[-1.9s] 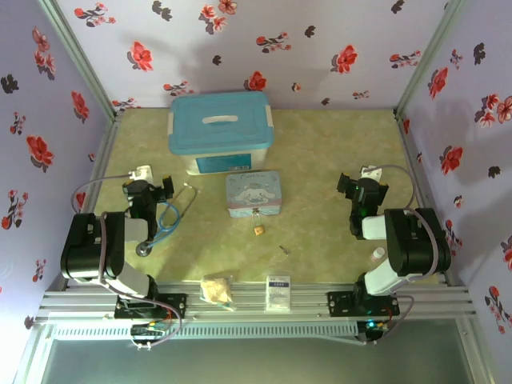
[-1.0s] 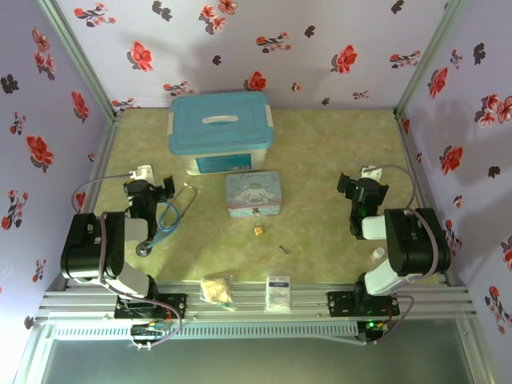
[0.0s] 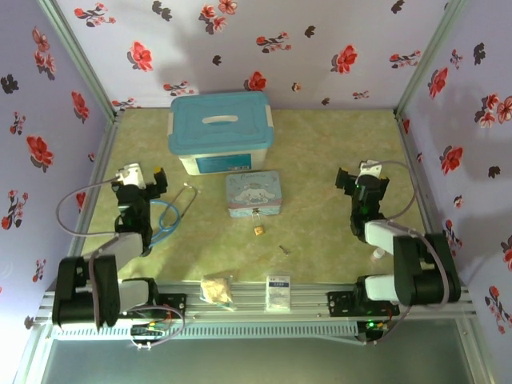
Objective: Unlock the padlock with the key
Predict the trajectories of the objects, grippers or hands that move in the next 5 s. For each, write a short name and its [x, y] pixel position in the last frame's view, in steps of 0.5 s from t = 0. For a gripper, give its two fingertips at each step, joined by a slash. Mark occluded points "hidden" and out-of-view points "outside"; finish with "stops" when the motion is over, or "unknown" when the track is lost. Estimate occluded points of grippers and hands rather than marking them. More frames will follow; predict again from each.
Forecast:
robot's left gripper: [126, 175]/[156, 168] [143, 177]/[163, 167] [200, 198]/[220, 194] [208, 209]/[229, 207] [208, 208]/[229, 206] [210, 208]/[231, 205] [230, 215]/[247, 215] [254, 223]/[266, 223] [264, 223]/[273, 221] [272, 220]/[276, 219] [273, 215]/[273, 215]
robot's right gripper: [347, 169]/[375, 175] [337, 166]/[361, 176] [293, 217]/[309, 216] [282, 247]/[290, 244] [285, 252]/[291, 249] [284, 248]/[284, 248] [281, 242]/[281, 242] [272, 232]/[272, 232] [271, 230]/[271, 230] [272, 230]/[272, 230] [268, 227]/[286, 224]

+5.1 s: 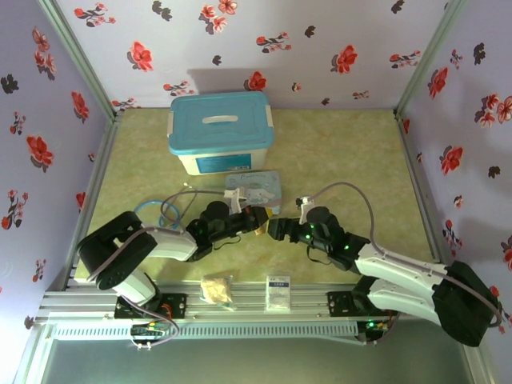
small metal key: hidden [264, 199] [265, 194] [265, 194] [265, 194] [269, 198] [276, 205] [282, 211] [285, 217] [286, 223] [281, 228]
robot's left gripper: [272, 212]/[272, 212] [267, 189]/[267, 189] [267, 186]/[267, 186] [267, 185]/[267, 185] [267, 186]/[267, 186] [268, 185]/[268, 185] [254, 188]/[264, 186] [240, 219]/[257, 217] [248, 226]/[264, 224] [257, 227]/[266, 226] [261, 226]/[263, 225]
robot's right gripper: [269, 222]/[288, 220] [262, 202]/[270, 200] [264, 197]/[266, 196] [265, 195]/[265, 195] [265, 195]/[266, 195] [264, 195]/[264, 195] [268, 199]/[268, 199] [284, 206]/[284, 206] [291, 219]/[291, 219] [292, 223]/[292, 223] [284, 228]/[284, 228]

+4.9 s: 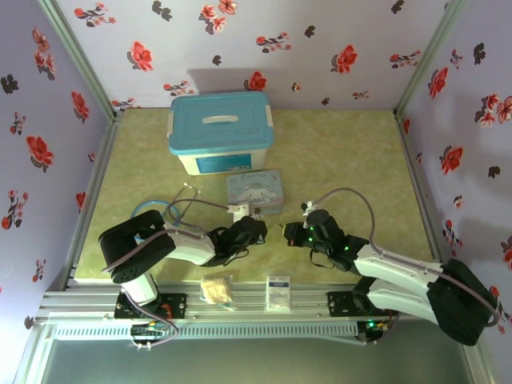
small metal key: [282, 227] [274, 230] [272, 228] [269, 222] [267, 218] [266, 214] [269, 212] [272, 211] [272, 216] [271, 226] [270, 235]
brass padlock: [260, 224] [257, 223] [258, 218] [259, 213] [259, 209] [259, 206] [262, 205] [265, 204] [265, 209] [264, 217] [262, 226]
robot's left gripper: [262, 225]/[264, 225] [257, 224]/[259, 223] [258, 218]/[259, 216] [260, 214]/[261, 212] [260, 211]/[261, 210] [261, 208]/[262, 207] [265, 206]/[266, 204] [268, 205]/[269, 204] [268, 206]/[269, 205] [268, 221]/[269, 220] [264, 227]/[265, 226]
robot's right gripper: [286, 227]/[286, 227] [277, 231]/[277, 231] [276, 232]/[276, 232] [273, 225]/[273, 225] [270, 221]/[270, 221] [270, 215]/[270, 215] [271, 211]/[271, 211] [274, 210]/[275, 212] [274, 211]/[275, 213] [284, 220]/[293, 221] [283, 234]/[292, 226]

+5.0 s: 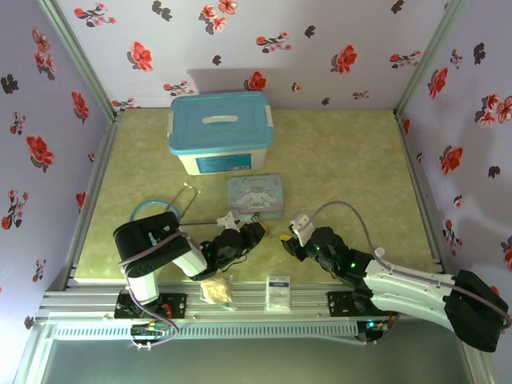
small metal key: [270, 235] [269, 235] hidden hidden hidden [265, 237] [262, 238] [258, 239] [254, 239] hidden hidden
brass padlock: [262, 226] [262, 226] [259, 226] [258, 226] [257, 225] [257, 226] [256, 227] [252, 227] [249, 227] hidden hidden
robot's left gripper: [264, 227]/[265, 226] [265, 226]/[266, 225] [263, 225]/[264, 224] [263, 226]/[264, 224] [260, 225]/[262, 224] [260, 227]/[261, 226] [260, 231]/[261, 229] [257, 231]/[259, 230] [247, 231]/[251, 230] [244, 235]/[251, 234] [237, 235]/[242, 236]
robot's right gripper: [283, 235]/[292, 227] [274, 238]/[279, 230] [268, 234]/[272, 228] [268, 234]/[271, 229] [266, 233]/[266, 233] [265, 236]/[265, 236] [264, 240]/[264, 239] [260, 236]/[270, 227] [278, 223]/[289, 217] [283, 221]/[294, 217] [284, 223]/[294, 219]

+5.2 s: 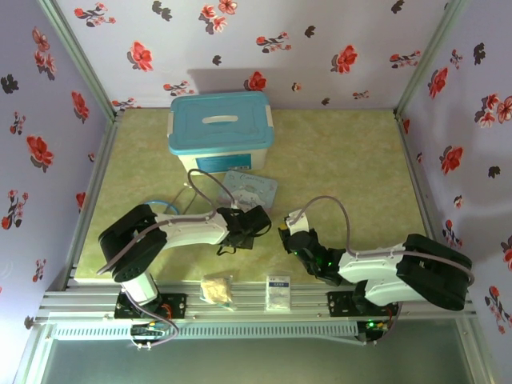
brass padlock: hidden hidden hidden hidden hidden [243, 231] [243, 230] [244, 229] [248, 229] [252, 228] [258, 225]
robot's left gripper: [236, 237]/[242, 238] [240, 236]/[247, 238] [245, 234]/[252, 236] [241, 232]/[251, 234] [245, 234]/[250, 234] [244, 233]/[252, 234] [213, 214]/[227, 212] [213, 217]/[227, 216] [212, 218]/[226, 216] [214, 219]/[228, 217] [230, 197]/[247, 198]
robot's right gripper: [284, 223]/[295, 219] [286, 224]/[296, 220] [281, 225]/[292, 220] [277, 226]/[289, 221] [268, 228]/[288, 219] [268, 228]/[287, 220] [244, 230]/[259, 225] [242, 232]/[256, 228] [243, 230]/[251, 228] [253, 232]/[257, 231] [262, 232]/[264, 232]

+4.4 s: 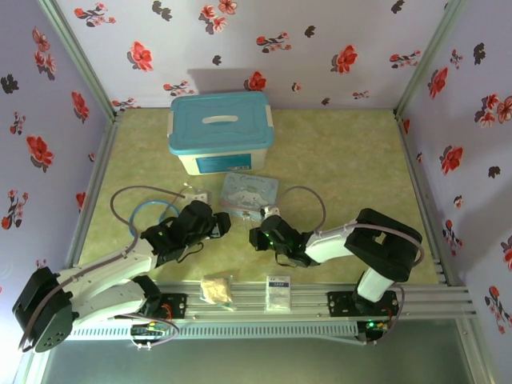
small metal key: hidden hidden hidden hidden hidden hidden hidden [278, 230] [296, 238] [304, 246] [306, 244]
brass padlock: [250, 229] [257, 226] [264, 223] [264, 220] [265, 216] [271, 211] [275, 210] [284, 219] [301, 232] [310, 238] [311, 236]
light blue cartoon tin box: [249, 197] [253, 195] [258, 193] [258, 191] stops
robot's left gripper: [213, 219]/[227, 217] [226, 203]/[243, 203] [228, 195]/[245, 196] [230, 195]/[246, 196] [231, 197]/[244, 197] [232, 197]/[244, 197] [231, 197]/[243, 197] [209, 202]/[222, 203] [211, 203]/[226, 204] [219, 203]/[236, 205] [219, 207]/[236, 209]
robot's right gripper: [252, 232]/[256, 232] [261, 232]/[263, 233] [263, 228]/[265, 228] [261, 221]/[263, 222] [264, 214]/[266, 216] [270, 209]/[271, 210] [276, 204]/[277, 206] [281, 218]/[282, 220] [296, 233]/[297, 235] [304, 236]/[310, 239] [311, 232]/[318, 235]

